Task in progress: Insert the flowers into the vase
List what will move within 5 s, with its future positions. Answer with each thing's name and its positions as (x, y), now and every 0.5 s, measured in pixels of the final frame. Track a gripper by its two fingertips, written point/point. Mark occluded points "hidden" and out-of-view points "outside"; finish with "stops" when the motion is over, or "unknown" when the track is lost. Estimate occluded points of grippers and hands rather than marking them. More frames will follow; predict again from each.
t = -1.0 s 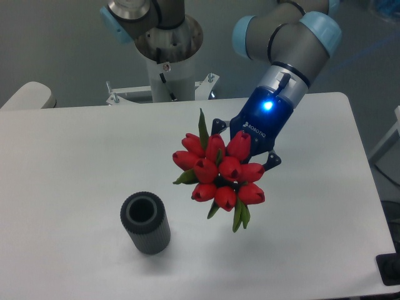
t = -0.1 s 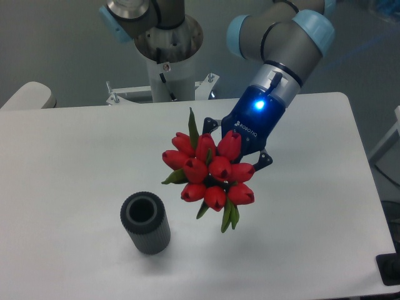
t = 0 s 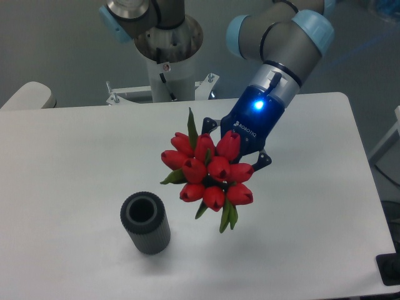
red tulip bouquet: (211, 172) (180, 174) (154, 170) (141, 157) (124, 141) (114, 143) (118, 157) (126, 174) (133, 185) (138, 192) (137, 209)
gripper: (214, 191)/(200, 181) (186, 193)/(172, 182) (161, 195)/(148, 183) (150, 186)/(139, 174) (130, 172)/(121, 158) (112, 179)/(104, 166) (117, 182)/(109, 169) (127, 200)/(119, 186) (136, 210)/(127, 197) (141, 214)/(131, 199) (158, 222)/(136, 187)

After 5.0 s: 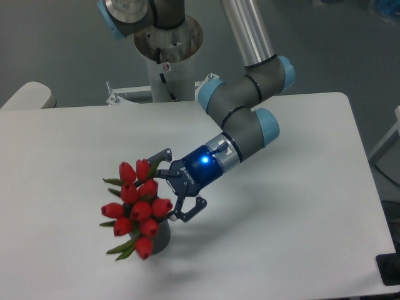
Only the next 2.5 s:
gripper: (158, 222)/(136, 187) (163, 221)/(140, 188) (189, 209)/(162, 179) (214, 189)/(182, 163) (267, 180)/(231, 163) (318, 178)/(281, 158)

